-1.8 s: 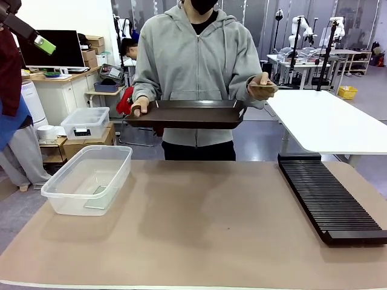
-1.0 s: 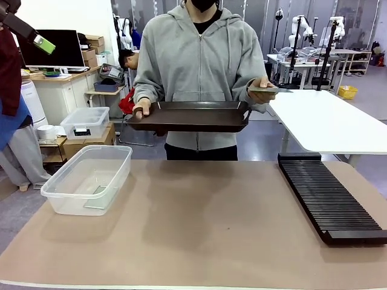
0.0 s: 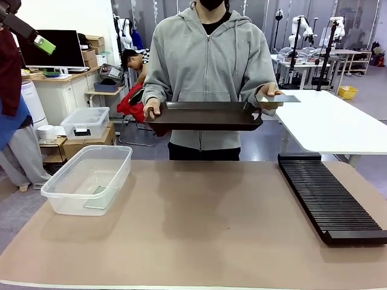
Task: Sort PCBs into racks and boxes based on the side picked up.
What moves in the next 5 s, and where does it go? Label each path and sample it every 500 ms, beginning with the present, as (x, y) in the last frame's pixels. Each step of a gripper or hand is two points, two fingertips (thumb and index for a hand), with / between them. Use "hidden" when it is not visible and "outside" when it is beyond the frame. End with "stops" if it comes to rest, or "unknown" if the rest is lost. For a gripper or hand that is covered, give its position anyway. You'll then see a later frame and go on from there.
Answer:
green circuit board: (278, 98) (281, 101) (284, 103) (285, 105) (285, 105) (286, 105) (287, 107) (286, 109) stops
dark brown tray: (203, 116) (206, 120) (207, 121) (204, 125) (205, 126) (205, 126) (205, 127) stops
hand on the right: (271, 95)/(272, 103) (273, 97)/(275, 106) (276, 98)/(277, 108) (276, 100)/(277, 109) (277, 101)/(278, 110) (277, 101)/(278, 110) (278, 103)/(279, 111) (277, 105)/(279, 112) stops
robot's right gripper: outside (383, 54)/(375, 45) (363, 74)/(357, 51) (349, 94)/(346, 65) (337, 108)/(333, 81) (337, 109)/(334, 81) (318, 120)/(317, 93) (303, 120)/(303, 93) (299, 119)/(298, 92) (292, 116)/(292, 89) (287, 114)/(288, 95)

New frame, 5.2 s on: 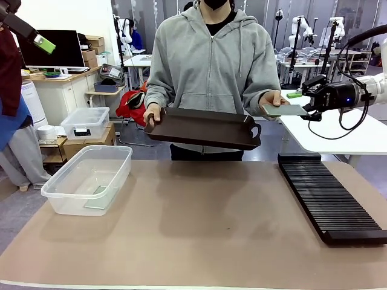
green circuit board: (285, 110) (288, 104) (288, 105) (288, 105) (291, 105) (295, 104) (299, 104) (297, 104) (299, 103) (310, 97) (326, 94)
dark brown tray: (203, 129) (202, 129) (203, 129) (203, 129) (202, 128) (201, 128) (200, 127) (199, 126) (206, 123) stops
hand on the right: (276, 105)/(279, 112) (279, 100)/(281, 108) (278, 101)/(281, 109) (279, 101)/(281, 109) (282, 93)/(286, 112) (287, 84)/(292, 115) (291, 74)/(298, 119) (278, 102)/(284, 127) (253, 115)/(258, 125) stops
robot's right gripper: (287, 106)/(287, 103) (291, 104)/(291, 102) (291, 105)/(291, 104) (292, 104)/(292, 104) (292, 104)/(292, 104) (300, 102)/(300, 102) (301, 103)/(301, 103) (301, 104)/(301, 103) (301, 104)/(301, 103) (315, 92)/(315, 92) (334, 94)/(334, 93)

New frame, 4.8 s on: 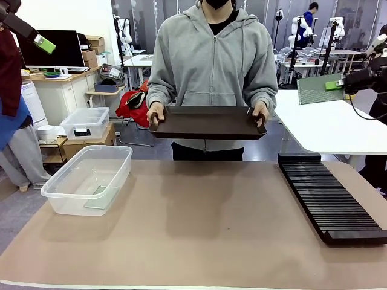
green circuit board: (320, 89) (335, 103) (331, 103) (337, 126) (345, 145) (344, 149) (334, 150) (323, 156) (321, 163) (320, 168) (319, 169)
robot's right gripper: (326, 88)/(327, 88) (340, 102)/(340, 102) (335, 101)/(336, 101) (335, 123)/(335, 124) (348, 144)/(349, 144) (351, 147)/(351, 147) (342, 146)/(343, 146) (325, 155)/(325, 155) (324, 162)/(325, 163) (323, 167)/(323, 167) (322, 168)/(323, 168)

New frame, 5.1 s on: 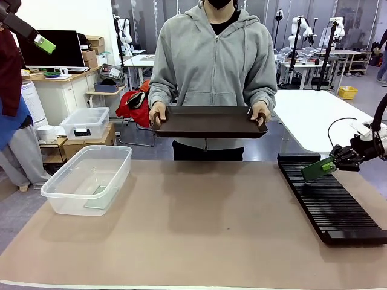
robot's right gripper: (322, 168)/(322, 168) (317, 169)/(317, 169) (317, 171)/(318, 171) (318, 172)/(318, 172) (319, 176)/(324, 182) (320, 170)/(330, 183) (325, 159)/(336, 174) (326, 155)/(338, 171) (326, 156)/(338, 171) (326, 156)/(338, 171) (330, 148)/(343, 164)

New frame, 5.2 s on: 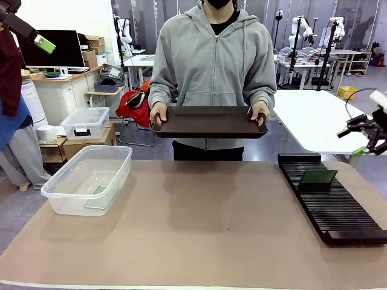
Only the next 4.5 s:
robot's right gripper: (338, 137)/(353, 154) (359, 111)/(375, 127) (378, 95)/outside (378, 98)/outside (383, 89)/outside outside outside outside stops

